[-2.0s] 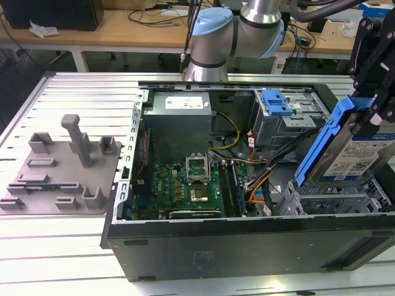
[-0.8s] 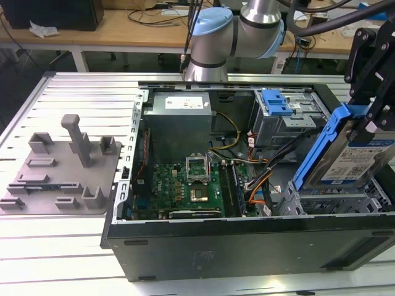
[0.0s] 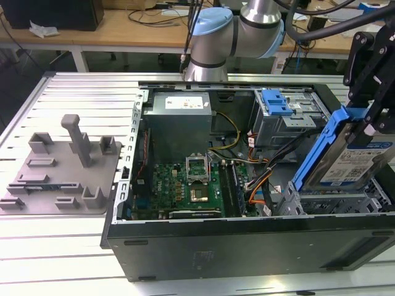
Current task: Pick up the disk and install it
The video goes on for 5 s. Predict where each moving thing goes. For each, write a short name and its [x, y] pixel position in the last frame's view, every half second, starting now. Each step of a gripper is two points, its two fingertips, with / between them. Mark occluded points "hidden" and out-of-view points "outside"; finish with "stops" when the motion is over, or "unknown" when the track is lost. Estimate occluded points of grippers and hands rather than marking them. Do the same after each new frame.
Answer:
hard disk in blue caddy: [349, 154] [347, 156] [346, 159] [345, 161] [343, 164] [342, 166] [341, 168] [339, 171] [338, 173] [326, 192] [319, 203]
gripper: [347, 121]/[357, 137] [345, 124]/[355, 139] [344, 127]/[354, 142] [342, 130]/[351, 145] [340, 133]/[349, 148] [338, 135]/[347, 151] [336, 138]/[345, 153] [335, 140]/[344, 155] [333, 143]/[341, 159] [332, 142]/[342, 161] [331, 140]/[344, 163]

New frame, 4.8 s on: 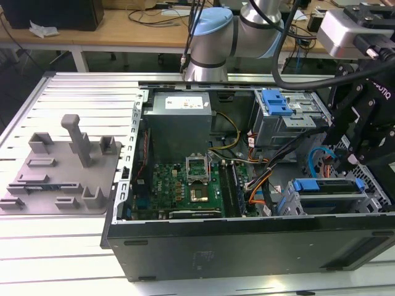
gripper: [331, 140]/[344, 163] [331, 140]/[343, 163] [331, 140]/[343, 162] [331, 140]/[343, 162] [330, 139]/[343, 161] [326, 133]/[339, 153] [323, 123]/[335, 141] [336, 122]/[350, 140] [344, 122]/[359, 140] [347, 123]/[361, 140] [348, 121]/[362, 136]

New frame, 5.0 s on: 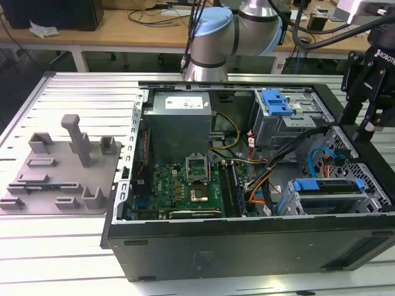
gripper: [348, 121]/[362, 136] [351, 121]/[364, 136] [354, 123]/[367, 138] [349, 117]/[362, 130] [346, 117]/[359, 129] [345, 119]/[356, 131] [349, 121]/[361, 133] [348, 123]/[359, 134] [346, 127]/[355, 138] [350, 131]/[360, 141] [350, 131]/[360, 142]

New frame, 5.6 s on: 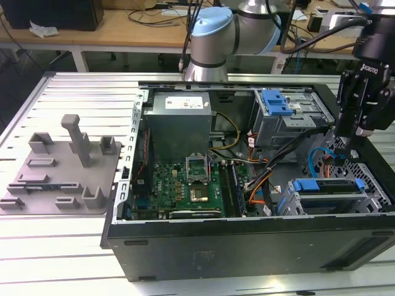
gripper: [344, 133]/[355, 144] [345, 135]/[356, 146] [343, 138]/[354, 148] [342, 141]/[350, 150] [340, 141]/[348, 149] [340, 142]/[348, 150] [340, 142]/[348, 150] [342, 146]/[345, 148] [343, 146]/[344, 148] stops

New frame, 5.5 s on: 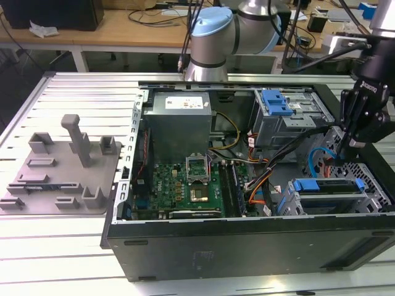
gripper: [347, 151]/[349, 153] [348, 155]/[350, 158] [348, 157]/[350, 160] [349, 160]/[350, 162] [347, 160]/[349, 163] [348, 160]/[350, 163] [348, 161]/[349, 164] [348, 165]/[350, 168] stops

